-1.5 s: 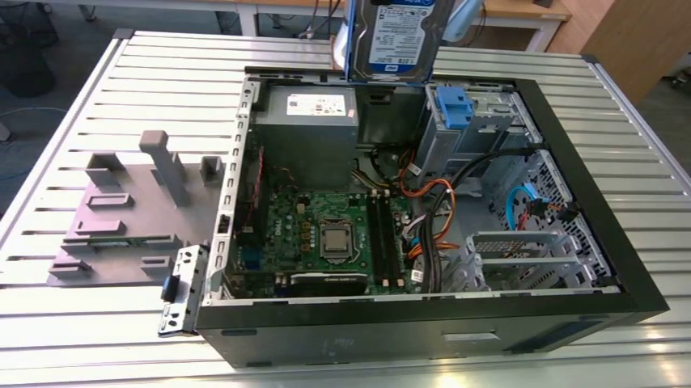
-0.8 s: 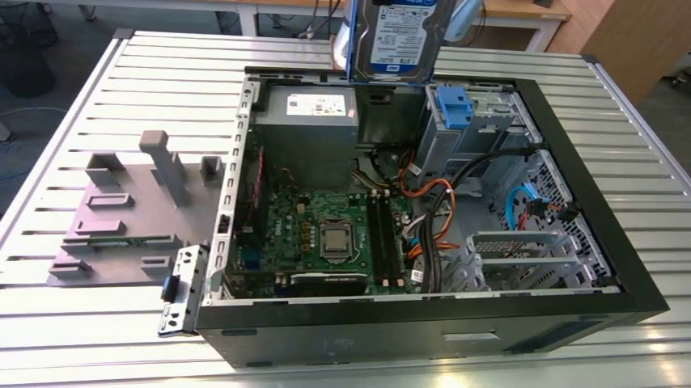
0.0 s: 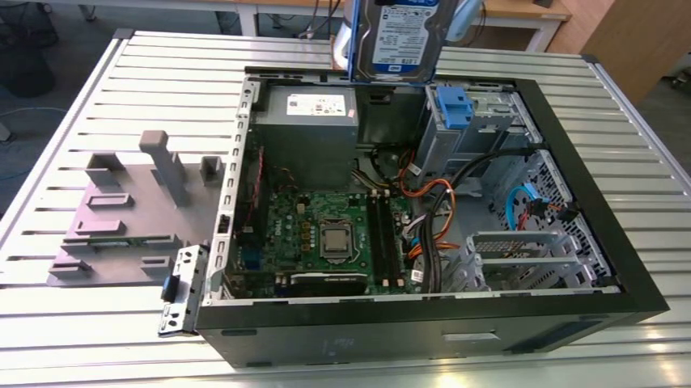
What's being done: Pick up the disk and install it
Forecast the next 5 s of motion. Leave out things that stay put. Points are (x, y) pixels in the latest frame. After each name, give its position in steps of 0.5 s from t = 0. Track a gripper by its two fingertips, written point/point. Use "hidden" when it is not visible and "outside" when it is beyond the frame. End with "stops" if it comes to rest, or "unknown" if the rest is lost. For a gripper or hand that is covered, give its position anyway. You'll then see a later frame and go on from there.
hard disk in blue caddy: (403, 30) (404, 30) (406, 30) (407, 30) (409, 30) (411, 30) (412, 30) stops
gripper: outside/(385, 12) outside/(387, 12) outside/(388, 12) outside/(390, 12) outside/(391, 12) outside/(392, 12) outside/(394, 12) outside/(395, 12) stops

